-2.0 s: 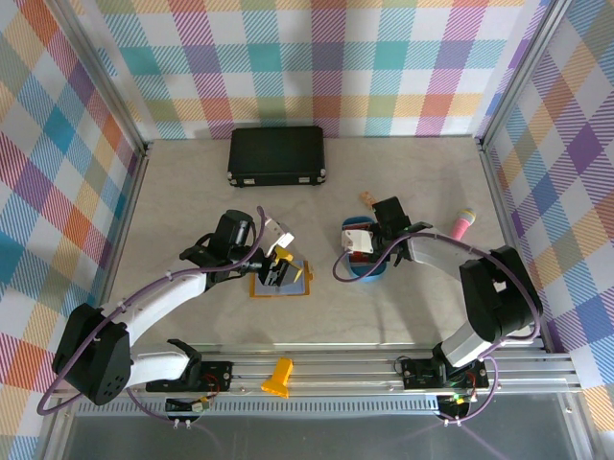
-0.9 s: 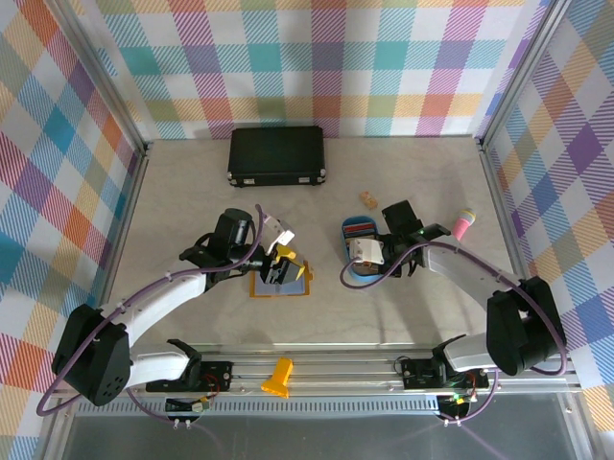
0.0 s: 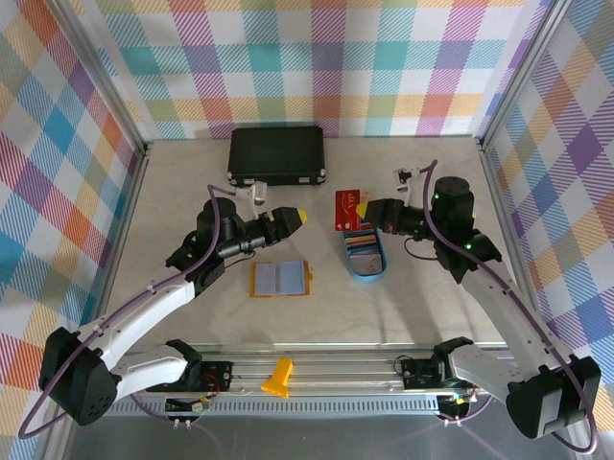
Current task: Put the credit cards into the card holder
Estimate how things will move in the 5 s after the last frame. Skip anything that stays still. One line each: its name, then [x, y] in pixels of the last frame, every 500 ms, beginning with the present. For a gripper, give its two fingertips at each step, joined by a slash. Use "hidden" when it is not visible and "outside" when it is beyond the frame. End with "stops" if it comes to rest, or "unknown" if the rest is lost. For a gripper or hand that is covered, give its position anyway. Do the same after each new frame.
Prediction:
red credit card: [347, 210] [334, 212] [328, 210] [319, 214] [320, 219] [320, 222] [319, 222] [322, 226] [318, 242] [301, 258] [294, 262]
robot's left gripper: [296, 221]/[306, 216] [314, 219]/[323, 211] [321, 213]/[324, 209] [316, 216]/[316, 216] [319, 223]/[319, 223] [319, 225]/[319, 225] [317, 225]/[317, 225] [311, 234]/[316, 225] [250, 249]/[268, 233] [241, 263]/[260, 247] [247, 271]/[264, 256]
robot's right gripper: [358, 208]/[358, 208] [345, 209]/[345, 209] [339, 208]/[339, 208] [337, 201]/[340, 207] [335, 217]/[336, 221] [332, 218]/[333, 221] [331, 221]/[333, 224] [330, 225]/[330, 226] [325, 243]/[325, 243] [309, 256]/[310, 256] [295, 268]/[295, 268]

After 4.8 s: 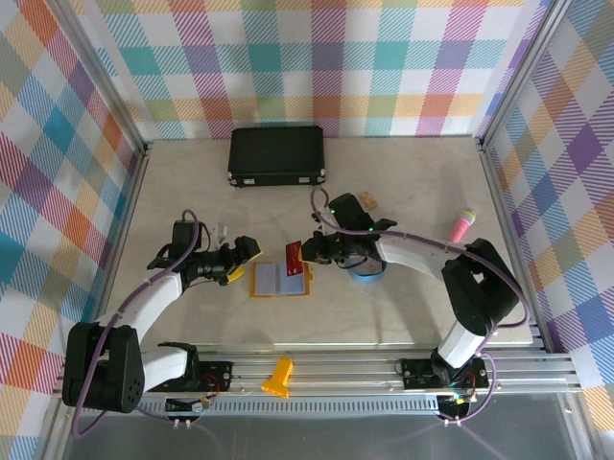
red credit card: [295, 259] [292, 267] [290, 272] [290, 275] [289, 279] [287, 279] [283, 279] stops
robot's left gripper: [244, 268]/[261, 252] [249, 272]/[265, 259] [249, 274]/[267, 263] [247, 278]/[265, 267] [252, 281]/[268, 271] stops
robot's right gripper: [301, 259]/[301, 259] [294, 272]/[294, 273] [297, 272]/[297, 272] [295, 275]/[295, 275] [294, 280]/[294, 280] [288, 275]/[288, 275] [288, 279]/[289, 279] [287, 277]/[287, 277] stops

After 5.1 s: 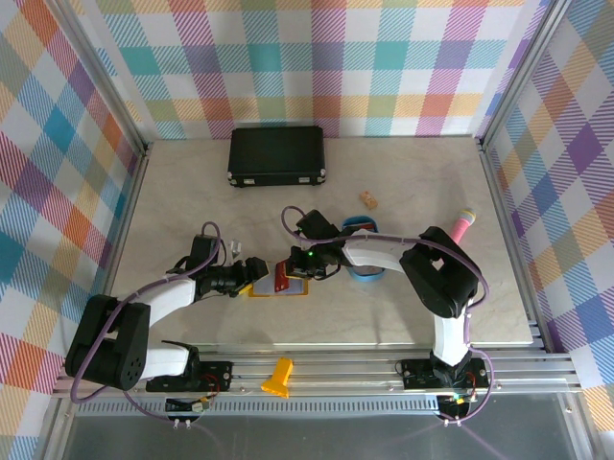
robot's left gripper: [253, 282]/[269, 273] [253, 282]/[269, 273] [253, 282]/[268, 273] [253, 282]/[268, 273] [253, 282]/[268, 273] [253, 282]/[269, 273] [248, 282]/[264, 272] [268, 285]/[281, 278] stops

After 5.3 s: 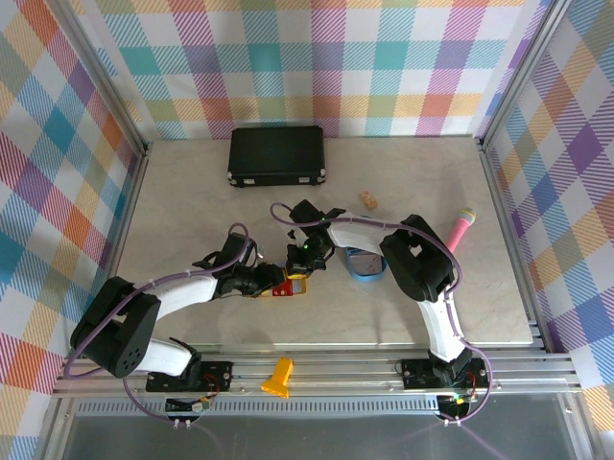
red credit card: [282, 281] [284, 280] [282, 271] [294, 241] [301, 240] [295, 247] [284, 260] [285, 264] [283, 271] stops
robot's left gripper: [274, 285]/[284, 281] [277, 284]/[282, 282] [280, 273]/[280, 273] [290, 244]/[290, 244] [297, 243]/[297, 243] [281, 251]/[291, 245] [246, 272]/[264, 256] [249, 279]/[265, 264] stops
robot's right gripper: [291, 277]/[291, 277] [291, 278]/[291, 278] [307, 253]/[313, 254] [313, 243]/[318, 244] [307, 241]/[310, 242] [310, 242]/[310, 242] [288, 261]/[288, 261] [288, 266]/[288, 266] [286, 271]/[286, 271] stops

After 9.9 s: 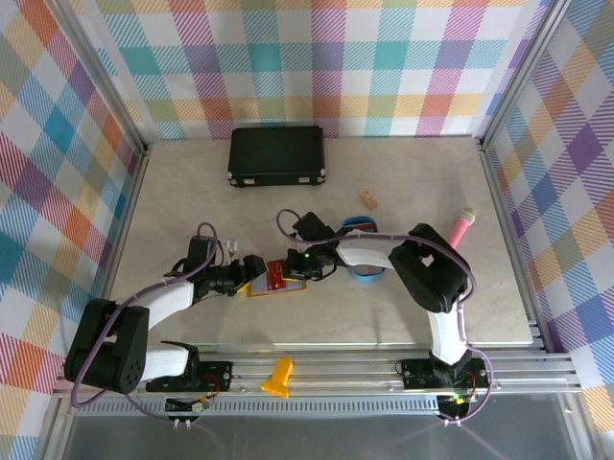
red credit card: [276, 275] [271, 276] [267, 276] stops
robot's right gripper: [285, 278]/[286, 278] [280, 278]/[281, 278] [275, 279]/[279, 279] [272, 281]/[276, 281] [274, 277]/[281, 277] [272, 266]/[274, 266] [275, 271]/[275, 271] [273, 272]/[273, 272] [269, 272]/[269, 272] [271, 268]/[276, 268] [269, 268]/[274, 268]

